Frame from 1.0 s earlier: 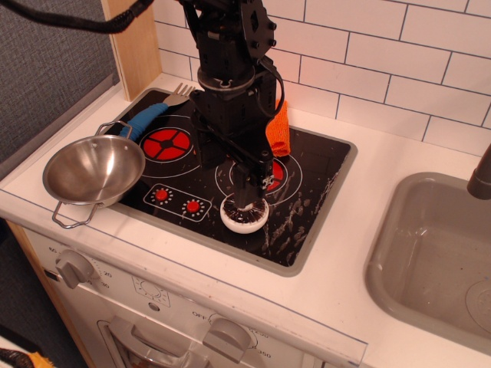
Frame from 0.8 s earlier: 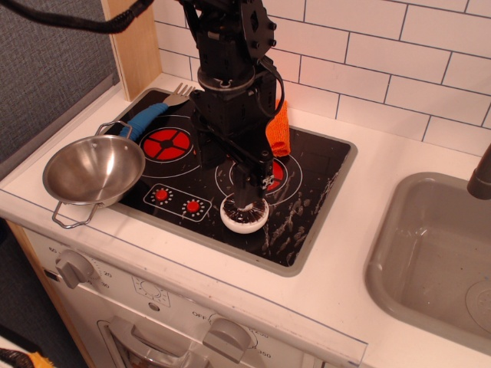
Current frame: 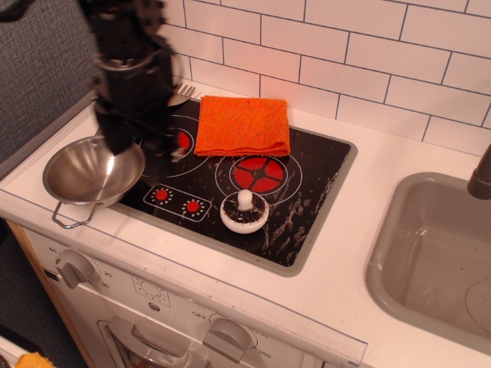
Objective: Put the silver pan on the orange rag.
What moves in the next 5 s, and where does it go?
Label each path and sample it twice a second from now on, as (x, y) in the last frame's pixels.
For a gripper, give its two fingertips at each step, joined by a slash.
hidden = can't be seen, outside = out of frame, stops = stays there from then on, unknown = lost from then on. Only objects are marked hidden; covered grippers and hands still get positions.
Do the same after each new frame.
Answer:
silver pan: (94, 173) (97, 170) (111, 159) (110, 166) (110, 167) (110, 167) (110, 167) (110, 167) (103, 159) (144, 119) (212, 97)
black robot gripper: (117, 151)/(156, 176) (116, 187)/(151, 213) (123, 192)/(146, 211) (145, 159)/(157, 168) (204, 108)/(214, 113) (127, 142)/(156, 157) (110, 172)/(152, 199) (127, 185)/(151, 202) (124, 173)/(140, 189) (172, 129)/(183, 143) (235, 107)/(245, 120)

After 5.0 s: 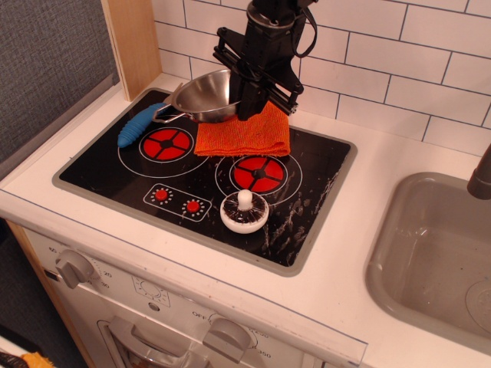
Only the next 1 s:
silver pan: (212, 97) (218, 103) (236, 118)
black robot gripper: (235, 107)/(245, 120) (235, 111)/(249, 125) (229, 107)/(263, 128)

